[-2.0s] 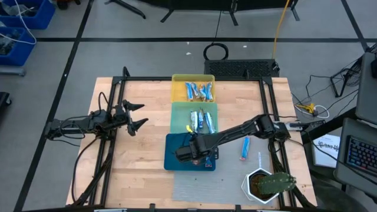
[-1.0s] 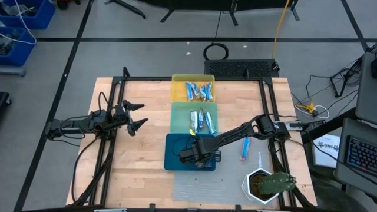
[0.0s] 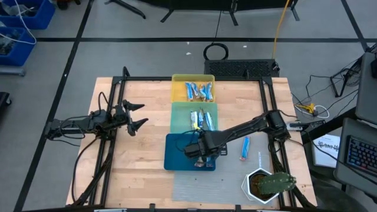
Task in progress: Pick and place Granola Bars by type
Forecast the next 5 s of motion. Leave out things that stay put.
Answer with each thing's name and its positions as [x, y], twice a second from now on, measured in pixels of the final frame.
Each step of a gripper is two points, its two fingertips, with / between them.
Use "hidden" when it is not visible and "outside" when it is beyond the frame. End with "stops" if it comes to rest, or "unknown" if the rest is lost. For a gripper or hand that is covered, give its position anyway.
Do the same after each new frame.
robot's right gripper: [202, 151]/[210, 151] [215, 140]/[223, 140] [223, 129]/[232, 130] [240, 128]/[249, 130] [242, 136]/[249, 137] [243, 142]/[250, 143] [246, 144]/[253, 146] [245, 147]/[250, 148] [246, 146]/[247, 146] [244, 145]/[244, 145] [247, 141]/[248, 141]

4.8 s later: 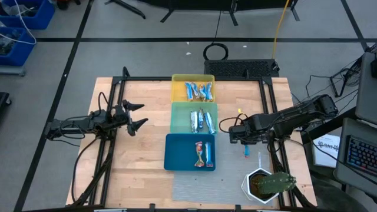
blue wrapped granola bar: [246, 145] [241, 143] [237, 140] [230, 139] [215, 143] [200, 147] [194, 151] [191, 154] stops
robot's right gripper: [246, 143]/[246, 143] [251, 136]/[251, 136] [246, 134]/[246, 134] [229, 135]/[229, 135] [208, 138]/[208, 138] [197, 143]/[197, 143] [193, 146]/[193, 146] [190, 151]/[190, 151] [192, 152]/[193, 152] [191, 151]/[195, 150] [187, 150]/[196, 148]

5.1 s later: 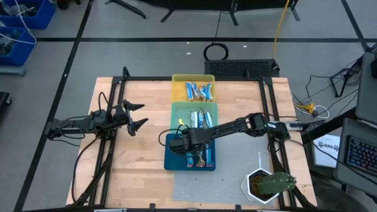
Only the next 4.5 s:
robot's right gripper: [187, 150]/[196, 148] [183, 145]/[193, 141] [185, 134]/[191, 125] [204, 129]/[205, 116] [219, 132]/[219, 120] [229, 132]/[228, 120] [233, 131]/[233, 120] [235, 122]/[236, 112] stops

